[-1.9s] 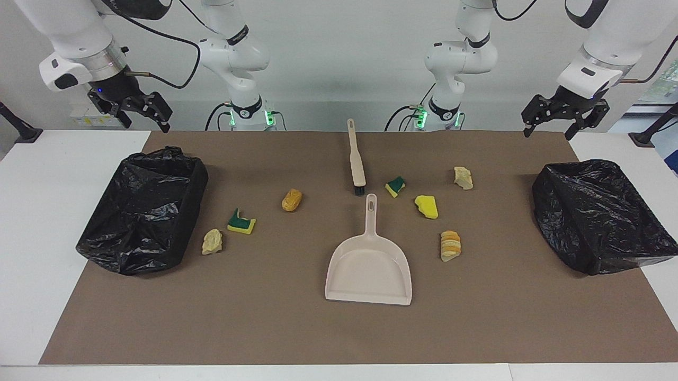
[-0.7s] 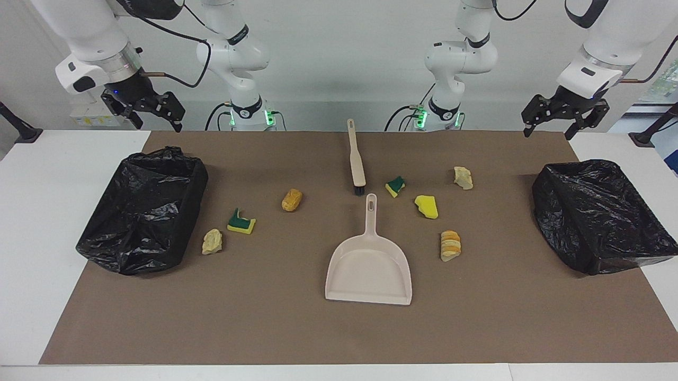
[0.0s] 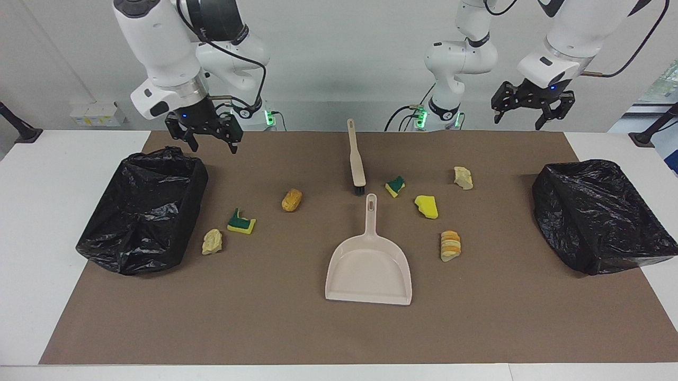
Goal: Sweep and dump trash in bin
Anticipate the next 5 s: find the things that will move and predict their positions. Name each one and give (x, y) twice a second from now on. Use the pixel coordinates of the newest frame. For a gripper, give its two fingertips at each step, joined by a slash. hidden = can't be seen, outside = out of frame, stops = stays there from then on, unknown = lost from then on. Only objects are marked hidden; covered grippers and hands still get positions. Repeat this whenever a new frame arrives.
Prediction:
beige dustpan: (369, 264) (369, 264) (369, 264) (369, 264) (369, 264) (369, 264) (361, 263) (353, 272) (331, 275) (321, 247) (342, 212)
beige hand brush with black bristles: (356, 160) (356, 160) (356, 160) (356, 160) hidden hidden hidden hidden (379, 166) (420, 186) (469, 213)
robot's left gripper: (500, 121)/(538, 126) (489, 120)/(526, 126) (420, 107)/(453, 112) (366, 110)/(395, 112) (345, 125)/(371, 126) (340, 134)/(365, 134) (342, 139)/(364, 139) (350, 140)/(357, 140) (368, 140)/(375, 140) (412, 158)/(420, 158) (464, 181)/(472, 183)
robot's right gripper: (199, 150)/(235, 152) (268, 171)/(301, 175) (322, 191)/(352, 198) (337, 209)/(366, 217) (351, 210)/(380, 217) (354, 209)/(379, 213) (359, 212)/(369, 213) (355, 217)/(366, 218) (321, 221)/(332, 220) (281, 195)/(291, 191) (291, 185)/(297, 177)

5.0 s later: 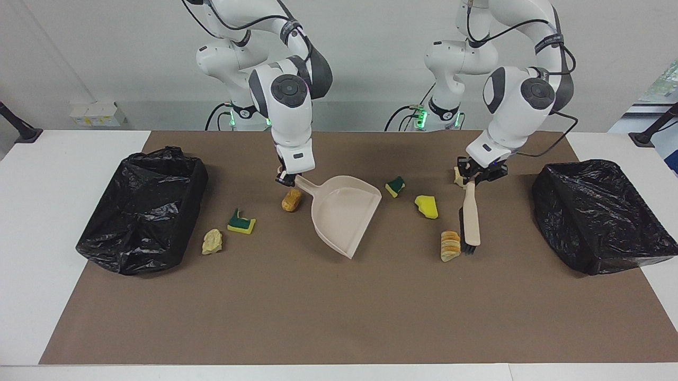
beige dustpan: (343, 211) (342, 188) (351, 182) (356, 184) stops
beige hand brush with black bristles: (470, 214) (496, 232) (489, 237) (466, 221) (441, 197) (445, 174) (473, 162) (491, 159) (485, 160) (468, 165) (436, 176)
yellow sponge piece: (427, 206) (427, 206) (427, 206) (427, 206) (419, 197) (414, 190) (414, 189) (414, 189) (414, 189) (414, 189) (409, 187)
striped croissant piece: (450, 246) (450, 246) (446, 243) (435, 235) (413, 218) (402, 209) stops
pale bread chunk: (463, 178) (463, 178) (463, 178) (463, 178) (463, 178) (463, 178) (463, 178) (463, 178) (463, 178) (459, 180) (427, 192)
robot's left gripper: (465, 182)/(473, 184) (497, 203)/(505, 205) (496, 213)/(504, 216) (476, 200)/(484, 204) (451, 169)/(458, 172) (448, 144)/(455, 147) (472, 136)/(479, 137) (480, 133)/(487, 132) (468, 139)/(474, 137) (450, 146)/(456, 143) (418, 158)/(424, 156)
robot's right gripper: (291, 185)/(297, 177) (296, 175)/(298, 166) (307, 171)/(308, 163) (312, 174)/(313, 165) stops

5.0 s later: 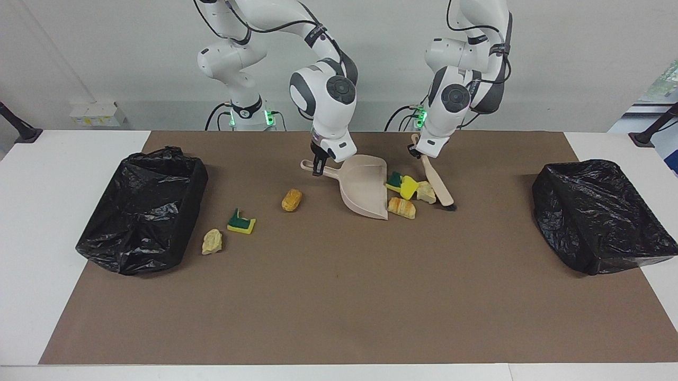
beige dustpan: (359, 184) (359, 184) (359, 185) (357, 188) (349, 195) (338, 200) (321, 204) (290, 205) (243, 192) (179, 177) (132, 175)
beige hand brush with black bristles: (434, 177) (399, 167) (378, 161) (381, 156) (395, 157) (407, 169) (406, 175) (402, 180) (379, 167) (355, 153) (345, 148)
small green and yellow sponge piece: (394, 182) (374, 171) (362, 166) (360, 170) (354, 178) (344, 182) (328, 184) (299, 185) (253, 172) (195, 160) (154, 159)
yellow sponge piece: (409, 187) (375, 178) (354, 174) (351, 179) (344, 187) (333, 191) (315, 193) (286, 195) (240, 183) (179, 168) (136, 165)
striped croissant piece: (402, 208) (388, 205) (378, 202) (374, 206) (365, 214) (351, 219) (331, 224) (301, 227) (257, 213) (191, 199) (148, 199)
pale bread chunk: (426, 193) (390, 186) (368, 182) (369, 187) (368, 196) (356, 201) (337, 204) (309, 205) (263, 192) (200, 179) (157, 179)
robot's left gripper: (416, 158)/(423, 156) (386, 151)/(392, 150) (360, 138)/(367, 138) (376, 131)/(383, 130) (384, 128)/(391, 128) (397, 145)/(404, 144) (395, 150)/(402, 150) (392, 157)/(399, 156) (371, 145)/(378, 145) (345, 130)/(352, 129) (333, 129)/(339, 129)
robot's right gripper: (316, 175)/(318, 167) (316, 175)/(318, 167) (316, 175)/(317, 167) (313, 177)/(314, 169) (303, 186)/(306, 178) (292, 182)/(296, 175) (278, 182)/(282, 175) (244, 187)/(248, 179) (189, 181)/(193, 172) (117, 157)/(124, 149) (58, 147)/(66, 138)

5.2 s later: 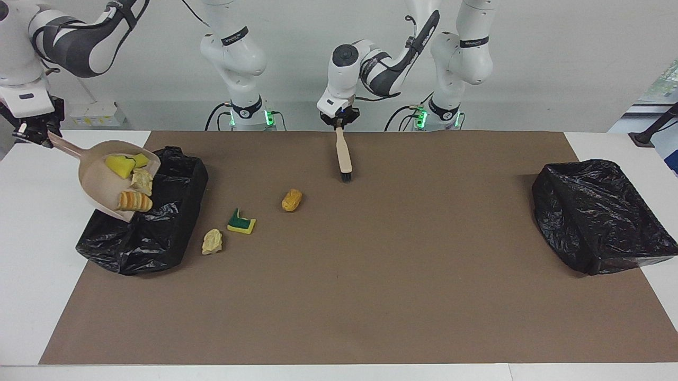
beige dustpan: (114, 176) (111, 168) (120, 170) (160, 185) (228, 200) (281, 218) (324, 238) (346, 246) (355, 251) stops
small green and yellow sponge piece: (139, 161) (169, 173) (167, 177) hidden (167, 177) stops
yellow sponge piece: (121, 166) (157, 184) (155, 188) hidden (155, 188) stops
striped croissant piece: (135, 201) (159, 223) stops
pale bread chunk: (142, 181) (177, 188) (179, 188) hidden (179, 188) stops
robot's left gripper: (333, 129)/(339, 128) (332, 130)/(341, 129) (333, 137)/(357, 134) (375, 154)/(402, 150) (440, 171)/(469, 169) (492, 188)/(525, 188) (529, 165)/(566, 166) (543, 139)/(583, 141) stops
robot's right gripper: (48, 145)/(56, 137) (41, 136)/(47, 126) (47, 137)/(54, 127) (96, 148)/(106, 139) (192, 153)/(203, 147) (261, 160)/(272, 157) (309, 184)/(320, 183) (341, 196)/(351, 195) (346, 201)/(356, 201) (342, 200)/(360, 200) (326, 170)/(355, 167)

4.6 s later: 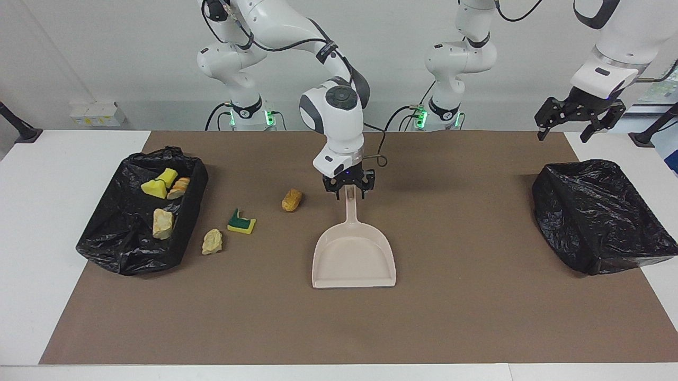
beige hand brush with black bristles: hidden hidden (341, 147) (341, 147) (341, 147) (341, 147) (343, 147) (342, 145) (328, 145) (303, 151) (272, 163)
robot's right gripper: (339, 198)/(361, 197) (327, 164)/(356, 161) (323, 143)/(348, 138) (332, 132)/(355, 128) (330, 130)/(354, 127) (336, 128)/(351, 128) (340, 128)/(346, 128) (340, 127)/(347, 127) (324, 122)/(331, 122) (298, 126)/(305, 127) (261, 139)/(269, 140)

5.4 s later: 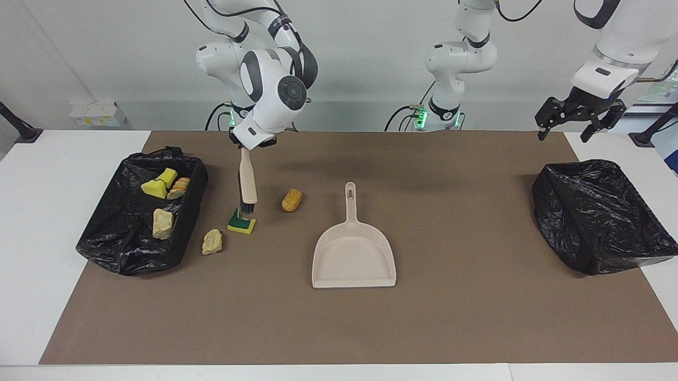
beige dustpan: (353, 250) (353, 250) (353, 250) (353, 250) (353, 250) (355, 244) (361, 237) (358, 197) (353, 182) (355, 185) (357, 187)
beige hand brush with black bristles: (247, 175) (230, 193) (232, 218) (225, 226) (216, 233) (223, 231) (240, 224) (242, 211) (223, 216) (249, 208) (282, 196)
pale bread chunk: (212, 242) (212, 242) (212, 242) (212, 242) (212, 242) (219, 240) (224, 237) (240, 236) (243, 236) (266, 226) (298, 215)
green and yellow sponge: (242, 222) (242, 222) (242, 222) (242, 222) (242, 222) (247, 221) (255, 219) (266, 217) (267, 217) (278, 215) (307, 202)
small brown potato: (291, 200) (291, 200) (291, 200) (291, 200) (291, 200) (291, 200) (291, 200) (291, 200) (291, 200) (291, 200) (315, 188)
robot's left gripper: (544, 137)/(584, 139) (485, 137)/(522, 143) (376, 151)/(408, 155) (334, 190)/(362, 192) (343, 201)/(368, 203) (349, 203)/(359, 204) (377, 192)/(387, 195) (388, 157)/(395, 162) (390, 152)/(394, 158) (393, 158)/(397, 165) (395, 159)/(399, 166)
robot's right gripper: (240, 147)/(248, 148) (222, 164)/(230, 165) (223, 187)/(232, 187) (220, 191)/(229, 191) (209, 201)/(217, 202) (206, 202)/(214, 204) (231, 197)/(239, 198) (236, 177)/(244, 177) (212, 185)/(220, 186) (234, 180)/(241, 179) (273, 170)/(281, 168)

